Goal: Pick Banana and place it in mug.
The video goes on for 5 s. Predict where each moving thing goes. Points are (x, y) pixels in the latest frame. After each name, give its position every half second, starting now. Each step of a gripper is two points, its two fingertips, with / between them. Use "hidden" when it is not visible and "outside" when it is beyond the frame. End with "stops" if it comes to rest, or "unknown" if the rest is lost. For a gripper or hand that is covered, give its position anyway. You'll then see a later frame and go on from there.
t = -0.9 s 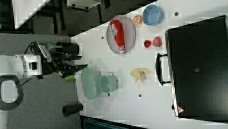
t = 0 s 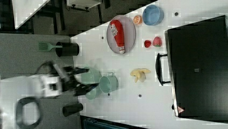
peeled yellow banana: (140, 74) (140, 74) (140, 74) (140, 74) (135, 74) (129, 75) (117, 79) (105, 83) (92, 88) (97, 86) (104, 82)
black robot gripper: (99, 84)/(89, 70) (119, 80)/(112, 71) (138, 77)/(134, 73) (144, 74)/(142, 73) (138, 74)/(136, 73) (132, 75)/(130, 74) (120, 79)/(118, 78) (107, 84)/(105, 82) (94, 88)/(92, 86) (96, 88)/(91, 84) (101, 87)/(93, 81)

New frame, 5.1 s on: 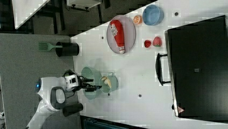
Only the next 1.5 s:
black robot gripper: (102, 87)/(94, 80) (97, 85)/(89, 76) (91, 89)/(83, 75) (86, 92)/(78, 74)

